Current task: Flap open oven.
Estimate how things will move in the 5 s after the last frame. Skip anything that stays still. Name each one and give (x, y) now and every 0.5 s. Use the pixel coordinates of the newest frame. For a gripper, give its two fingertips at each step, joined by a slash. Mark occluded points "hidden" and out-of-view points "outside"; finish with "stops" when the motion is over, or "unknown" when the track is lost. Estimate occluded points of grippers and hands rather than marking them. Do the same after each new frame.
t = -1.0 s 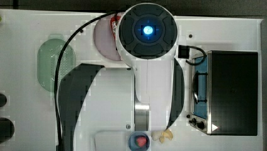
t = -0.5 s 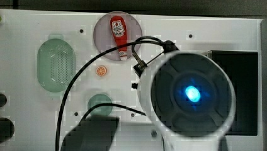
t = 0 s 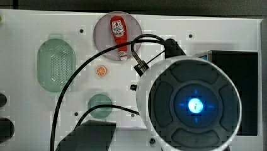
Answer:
oven door with blue panel and black handle: (201, 87) hidden (201, 87) (201, 87) (201, 87) (201, 87) (201, 87) (201, 87) (198, 87) (189, 86) (178, 86)
gripper: (159, 93)/(149, 80) (158, 95)/(152, 87) (176, 97)/(168, 91) (210, 98)/(202, 95) (219, 93)/(212, 92) (211, 90)/(205, 89) (208, 90)/(201, 89) (208, 90)/(201, 90) (199, 88)/(192, 88) (182, 85)/(175, 86) (161, 90)/(156, 90)

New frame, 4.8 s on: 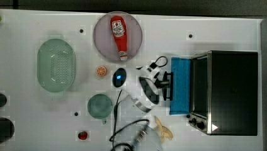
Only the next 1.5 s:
gripper: (167, 86)/(162, 87) (158, 90)/(153, 90) (157, 87)/(152, 87) (148, 76)/(143, 72)

